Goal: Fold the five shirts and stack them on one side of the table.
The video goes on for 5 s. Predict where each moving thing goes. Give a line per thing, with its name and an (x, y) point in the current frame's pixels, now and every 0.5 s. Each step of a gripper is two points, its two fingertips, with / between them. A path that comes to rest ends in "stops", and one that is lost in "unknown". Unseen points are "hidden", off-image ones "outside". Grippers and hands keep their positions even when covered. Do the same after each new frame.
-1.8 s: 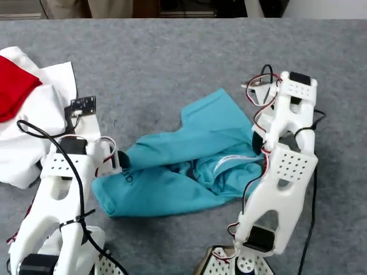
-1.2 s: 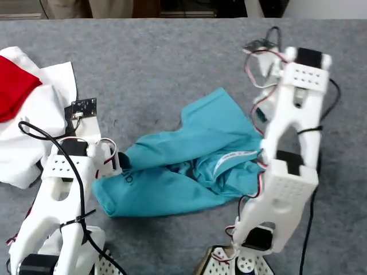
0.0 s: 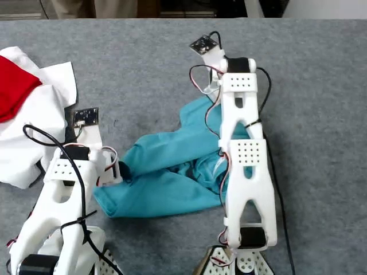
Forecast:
teal printed T-shirt: (187, 162) (187, 162) (187, 162) (191, 152) (195, 141) (202, 142) (210, 144) (215, 145) (214, 145) (209, 150) (203, 156)
left gripper: (129, 179)/(120, 181) (129, 180)/(120, 182) (129, 180)/(120, 182) (118, 166)/(101, 170) (106, 153)/(81, 158) (130, 156)/(108, 161) (155, 158)/(135, 163) (170, 162)/(154, 166) (150, 172)/(143, 172) (143, 186)/(134, 185) (146, 179)/(130, 180)
right gripper: (217, 105)/(232, 100) (219, 105)/(225, 101) (219, 105)/(225, 101) (233, 77)/(239, 74) (247, 49)/(253, 47) (252, 62)/(259, 61) (257, 76)/(264, 75) (262, 87)/(269, 87) (267, 91)/(274, 90) (263, 97)/(270, 97) (258, 105)/(265, 105)

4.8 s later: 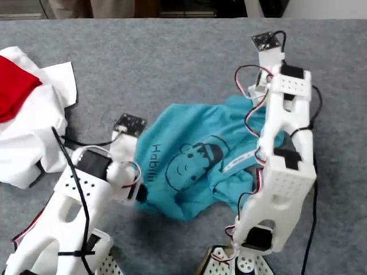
left gripper: (144, 201)/(131, 198) (149, 147)/(128, 154) (154, 109)/(129, 120) (165, 128)/(149, 129) (182, 144)/(171, 140) (191, 134)/(174, 134) (179, 110)/(156, 118) (170, 109)/(151, 117) (170, 124)/(161, 126) (159, 109)/(150, 112) (178, 112)/(155, 121)
right gripper: (257, 105)/(264, 105) (261, 106)/(268, 106) (264, 107)/(271, 107) (264, 107)/(271, 107) (264, 107)/(271, 107) (268, 106)/(275, 106) stops

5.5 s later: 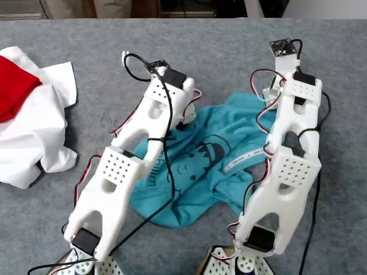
teal printed T-shirt: (202, 159) (200, 153) (198, 147) (197, 146) (197, 146) (197, 147) (197, 147) (197, 148) (197, 148) (197, 134) (197, 121)
left gripper: (180, 129)/(171, 130) (157, 99)/(150, 103) (140, 89)/(130, 96) (138, 83)/(125, 95) (140, 81)/(124, 96) (142, 90)/(127, 102) (143, 96)/(129, 105) (140, 96)/(130, 104) (138, 97)/(131, 102) (126, 79)/(119, 83) (114, 61)/(107, 65)
right gripper: (271, 105)/(278, 105) (271, 105)/(278, 105) (271, 105)/(278, 105) (271, 105)/(278, 105) (271, 105)/(278, 105) (271, 105)/(278, 105) (271, 105)/(278, 105) (271, 105)/(278, 105) (271, 105)/(278, 105) (272, 76)/(279, 76) (272, 48)/(280, 46)

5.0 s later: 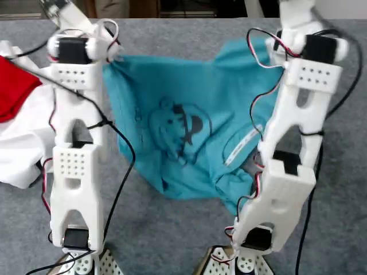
teal printed T-shirt: (197, 121) (197, 76) (224, 112) (224, 117) (224, 121) (220, 136) (216, 150) (209, 158) (186, 136) (175, 111) (175, 106)
left gripper: (114, 61)/(107, 65) (81, 8)/(73, 11) (77, 86)/(71, 87) (73, 109)/(65, 111) (68, 133)/(60, 136) (56, 133)/(47, 137) (44, 134)/(35, 137) (37, 129)/(29, 133) (54, 101)/(47, 104) (63, 65)/(56, 68) (68, 63)/(60, 66)
right gripper: (272, 48)/(280, 46) outside (348, 3)/(360, 2) (336, 3)/(351, 1) (323, 3)/(341, 0) (335, 40)/(350, 39) (347, 77)/(359, 78) (344, 91)/(354, 91) (283, 23)/(295, 16) (248, 3)/(259, 0) (229, 1)/(242, 0)

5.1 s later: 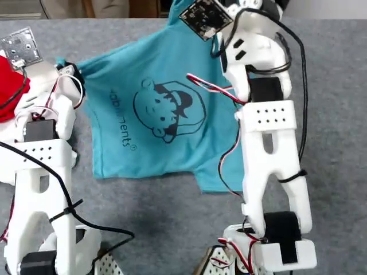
teal printed T-shirt: (175, 105) (182, 128) (185, 139) (184, 141) (184, 142) (181, 143) (181, 144) (181, 144) (178, 136) (175, 134) (175, 134)
left gripper: (69, 63)/(61, 66) (92, 104)/(85, 106) (109, 143)/(102, 145) (114, 158)/(106, 160) (116, 162)/(105, 165) (119, 160)/(98, 164) (112, 137)/(93, 146) (107, 132)/(93, 138) (99, 122)/(88, 125) (92, 105)/(82, 111) (90, 111)/(79, 116)
right gripper: (225, 1)/(239, 0) (234, 53)/(243, 49) (247, 108)/(254, 102) (252, 147)/(258, 140) (248, 161)/(257, 153) (247, 165)/(264, 146) (243, 141)/(260, 124) (238, 120)/(252, 112) (242, 107)/(252, 103) (252, 91)/(265, 87) (244, 111)/(257, 106)

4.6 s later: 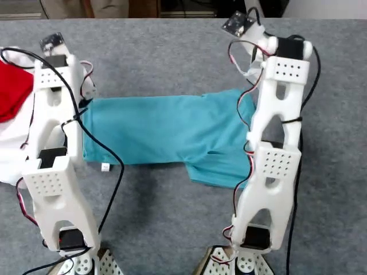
left gripper: (91, 101)/(80, 108) (90, 114)/(79, 119) (88, 129)/(77, 133) (85, 160)/(73, 163) (82, 167)/(72, 171) (82, 167)/(72, 171) (82, 167)/(72, 171) (82, 166)/(72, 170) (79, 160)/(68, 165) (80, 146)/(68, 151) (81, 126)/(70, 131)
right gripper: (254, 88)/(268, 84) (241, 117)/(255, 111) (228, 144)/(242, 138) (216, 166)/(233, 160) (215, 171)/(231, 164) (213, 163)/(229, 158) (207, 167)/(222, 163) (207, 177)/(220, 173) (222, 144)/(236, 138) (232, 121)/(247, 115) (241, 103)/(254, 98)

